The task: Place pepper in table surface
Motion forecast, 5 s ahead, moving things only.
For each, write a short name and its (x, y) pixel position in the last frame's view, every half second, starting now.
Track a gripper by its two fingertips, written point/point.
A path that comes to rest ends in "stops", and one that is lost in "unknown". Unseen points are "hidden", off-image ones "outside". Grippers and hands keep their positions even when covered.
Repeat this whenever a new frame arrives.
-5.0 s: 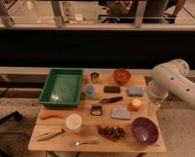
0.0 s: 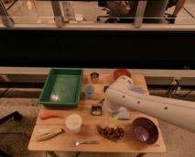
robot's right gripper: (111, 124)/(104, 103) (104, 125)/(96, 104) (90, 129)/(82, 107) (68, 132)/(57, 110) (51, 132)/(39, 111) (47, 129)/(37, 109) (48, 126)/(38, 107) (48, 127)/(38, 109) (49, 125)/(39, 108) (53, 122)/(45, 107) (54, 119)/(49, 110)

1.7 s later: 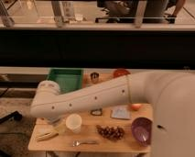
orange-red chili pepper: hidden hidden (51, 116) (51, 116) (51, 116) (51, 116) (51, 116) (51, 118) (49, 119) (47, 117) (45, 115)
robot's right gripper: (60, 132)/(49, 110) (48, 131)/(37, 111) (48, 127)/(38, 107) (48, 127)/(38, 108) (48, 126)/(38, 109) (50, 124)/(41, 107) (53, 121)/(46, 107) (52, 119)/(49, 113) (51, 118)/(50, 117) (49, 114)/(48, 113) (47, 112)/(46, 111)

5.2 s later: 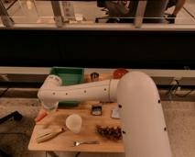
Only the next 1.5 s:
robot's right gripper: (47, 111)/(46, 110) (49, 114)/(45, 105) (52, 118)/(44, 101) (52, 119)/(44, 102)

